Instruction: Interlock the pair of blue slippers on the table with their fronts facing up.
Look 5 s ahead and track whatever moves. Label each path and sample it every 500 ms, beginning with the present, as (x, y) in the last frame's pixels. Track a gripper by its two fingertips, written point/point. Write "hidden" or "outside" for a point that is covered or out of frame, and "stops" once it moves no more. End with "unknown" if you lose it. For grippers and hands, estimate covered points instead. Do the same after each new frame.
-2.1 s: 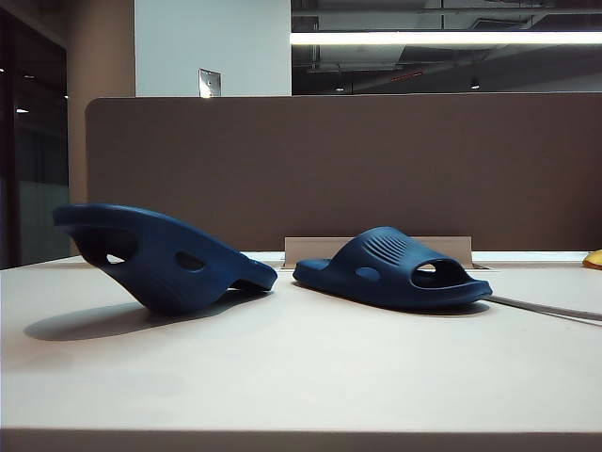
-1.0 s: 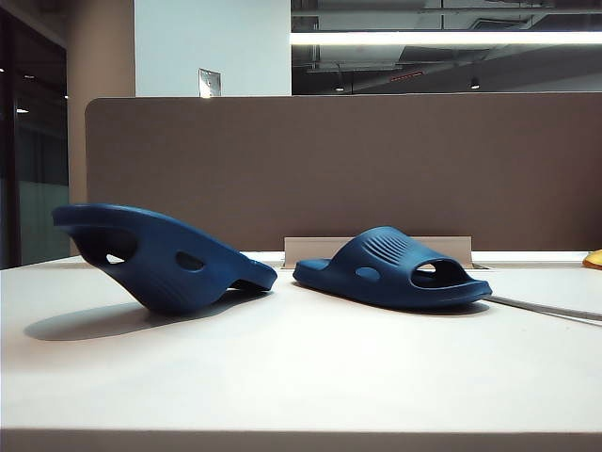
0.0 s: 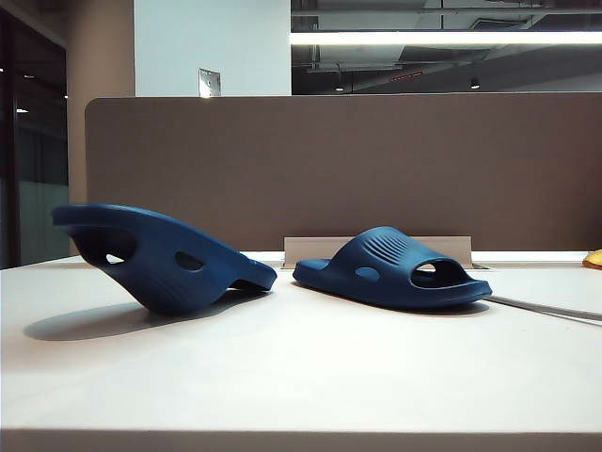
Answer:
blue slipper: (166, 256) (166, 256) (169, 256) (176, 256) (175, 255) (175, 255) (176, 254) (180, 252) (181, 244) (180, 229) (178, 182)
robot's left gripper: outside outside (42, 208)/(31, 247) (80, 201)/(73, 236) (101, 194)/(86, 235) (123, 178)/(110, 222) (141, 180)/(127, 228) (154, 201)/(151, 214) (156, 190)/(155, 195) (156, 180)/(157, 184) (152, 65)/(155, 67)

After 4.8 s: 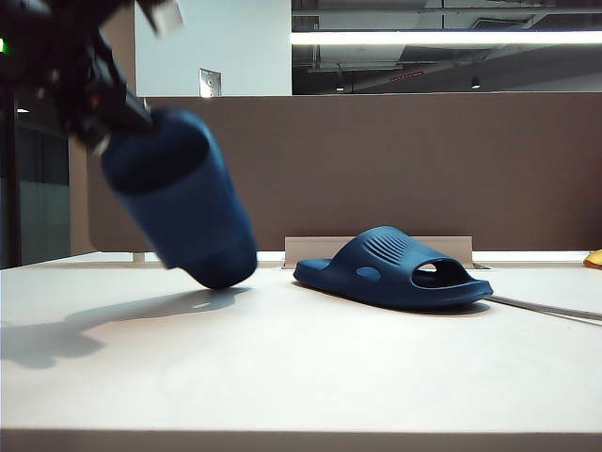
blue slipper: (179, 196) (176, 161) (186, 132) (185, 123) (191, 113) (138, 128) (153, 132) (169, 151) (169, 169) (168, 202) (168, 205)
robot's left gripper: (155, 115)/(157, 119) (132, 31)/(135, 31) (101, 15)/(105, 12) outside outside (20, 12)/(24, 7) (11, 27)/(14, 21) (43, 63)/(45, 57) (38, 96)/(40, 90) (45, 133)/(47, 127) (48, 138)/(50, 133)
robot's right gripper: outside outside outside outside outside (538, 160)/(562, 185) (507, 200)/(527, 224) (494, 215)/(516, 242) (480, 240)/(503, 265) (475, 265)/(503, 294) (463, 266)/(487, 293)

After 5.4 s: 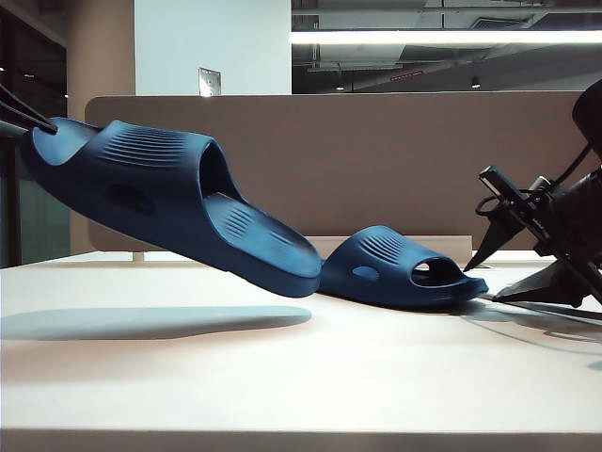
blue slipper: (168, 202) (168, 202) (168, 202) (168, 201) (168, 201) (166, 204) (161, 227) (162, 225) (171, 223) (186, 220) (198, 218)
blue slipper: (388, 271) (388, 271) (386, 271) (377, 268) (365, 265) (367, 245) (415, 185) (405, 192) (392, 193) (379, 190) (367, 188)
robot's left gripper: (49, 136)/(51, 131) (49, 136)/(51, 131) (49, 136)/(51, 131) (49, 135)/(51, 130) (50, 134)/(51, 129) (45, 134)/(47, 129) (43, 166)/(45, 161) (39, 163)/(40, 158) (48, 165)/(49, 160) (68, 156)/(68, 150) (75, 149)/(75, 143)
robot's right gripper: (466, 272)/(492, 299) (467, 269)/(492, 295) (463, 275)/(487, 302) (453, 268)/(473, 293) (458, 278)/(463, 285) (474, 235)/(479, 242) (535, 182)/(539, 190) (539, 189)/(544, 198) (520, 173)/(524, 183) (502, 177)/(505, 185) (492, 189)/(495, 197)

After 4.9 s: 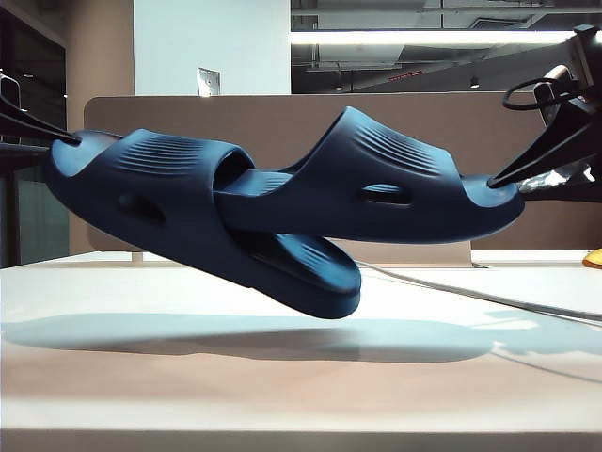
blue slipper: (198, 218) (206, 216) (210, 214) (206, 213) (206, 210) (205, 207) (208, 204) (219, 198) (217, 211) (212, 234) (242, 266)
blue slipper: (367, 186) (374, 201) (375, 212) (366, 216) (352, 208) (344, 206) (346, 209) (362, 196) (354, 204) (338, 226) (362, 230)
robot's left gripper: (75, 149)/(75, 143) (79, 133)/(78, 127) (97, 119)/(96, 112) (96, 113)/(95, 106) (95, 110)/(94, 104) (97, 109)/(96, 102) (97, 105)/(96, 99) (101, 108)/(100, 101) (91, 117)/(90, 110) (97, 157)/(98, 152) (118, 224)/(120, 220)
robot's right gripper: (491, 187)/(495, 195) (497, 201)/(501, 208) (482, 233)/(486, 238) (475, 230)/(478, 235) (455, 221)/(458, 227) (445, 213)/(449, 219) (426, 225)/(430, 229) (412, 201)/(451, 244) (462, 170)/(497, 224) (484, 115)/(511, 162) (483, 111)/(511, 158)

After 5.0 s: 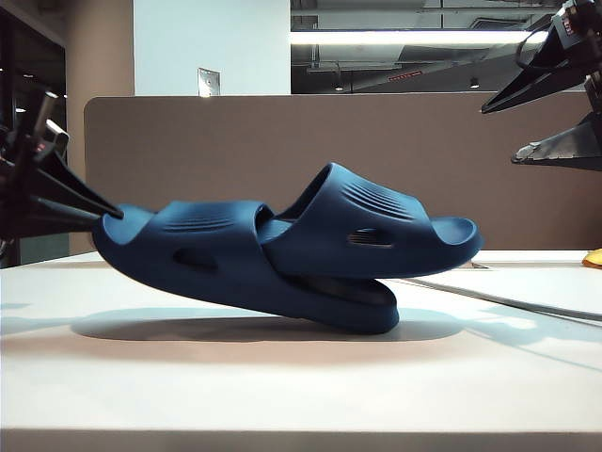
blue slipper: (241, 265) (250, 281) (251, 294) stops
blue slipper: (361, 230) (360, 234) (353, 236) stops
robot's left gripper: (117, 223)/(119, 218) (125, 270)/(128, 267) (110, 287)/(130, 267) (81, 269)/(117, 233) outside outside outside outside outside outside outside
robot's right gripper: (484, 111)/(511, 158) (484, 111)/(511, 159) (480, 111)/(508, 159) (483, 117)/(512, 163) (507, 15)/(528, 49) outside outside outside outside outside outside

